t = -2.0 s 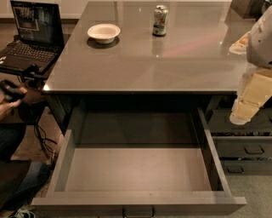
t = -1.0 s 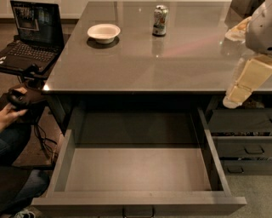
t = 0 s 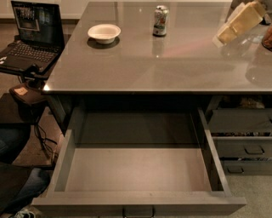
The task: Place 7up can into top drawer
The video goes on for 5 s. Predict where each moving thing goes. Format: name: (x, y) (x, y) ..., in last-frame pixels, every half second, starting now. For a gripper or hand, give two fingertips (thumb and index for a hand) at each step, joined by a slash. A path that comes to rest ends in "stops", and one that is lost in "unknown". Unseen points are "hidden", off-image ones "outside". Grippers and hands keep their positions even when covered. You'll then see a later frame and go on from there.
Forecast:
robot gripper: (217, 43)/(230, 0) (212, 42)/(225, 0) (203, 30)/(220, 0) (197, 21)/(218, 0) (186, 22)/(208, 0) (175, 21)/(198, 0) (173, 21)/(200, 0) (173, 18)/(208, 0) (173, 19)/(209, 0) (156, 17)/(196, 1) (146, 11)/(187, 0)
human hand: outside (0, 106)/(14, 110) (0, 109)/(12, 113) (0, 116)/(14, 121) (0, 117)/(16, 122) (4, 121)/(17, 127) (16, 131)/(31, 138) outside (0, 116)/(16, 117) (0, 114)/(17, 113) (0, 123)/(18, 121)

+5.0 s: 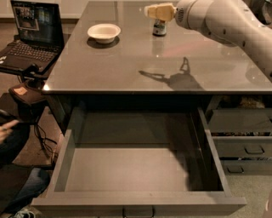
robot gripper: (146, 11)/(187, 0) (145, 12)/(185, 0) (143, 12)/(183, 0) (144, 13)/(183, 0) (152, 10)/(191, 0) (157, 7)/(196, 0) (155, 6)/(192, 0) (149, 8)/(186, 0) (144, 10)/(181, 1) (141, 11)/(177, 1) (140, 11)/(175, 1)
human hand: (0, 123)/(18, 121) (0, 129)/(16, 129) (0, 135)/(14, 136) (7, 140)/(23, 142) (7, 137)/(20, 139) (0, 129)/(7, 131) (0, 118)/(13, 120) (0, 118)/(11, 120) (0, 118)/(13, 119) (1, 121)/(19, 120) (5, 127)/(25, 125)

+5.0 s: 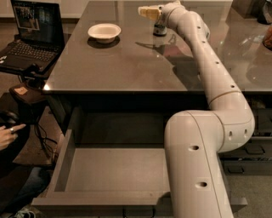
silver 7up can: (160, 20) (160, 20) (160, 20) (155, 20) (150, 20) (151, 20) (155, 19) (177, 10) (193, 4) (197, 4) (200, 3)
robot gripper: (140, 11)/(175, 1) (137, 14)/(172, 6) (136, 15)/(170, 7) (140, 13)/(162, 8) (146, 12)/(156, 10) (146, 13)/(156, 10) (151, 11)/(161, 8) (173, 2)/(184, 0) (190, 0)/(202, 0) (193, 0)/(207, 0) (195, 0)/(211, 0)
human hand: (5, 127)/(25, 125) (1, 127)/(23, 130) (2, 127)/(19, 133) (2, 127)/(19, 133) (0, 127)/(17, 132) outside outside outside outside outside outside

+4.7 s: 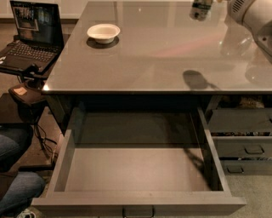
silver 7up can: (203, 2) (199, 4) (196, 5) (194, 5) (187, 13) (189, 128) hidden hidden hidden hidden (189, 146)
robot gripper: (198, 0)/(213, 0) (194, 0)/(210, 0) (190, 0)/(208, 0) (187, 0)/(206, 0) (179, 0)/(200, 0) (156, 23)/(169, 22) (148, 31)/(157, 30) (147, 31)/(155, 30) (135, 22)/(167, 32) (117, 9)/(185, 35) (137, 8)/(217, 40)

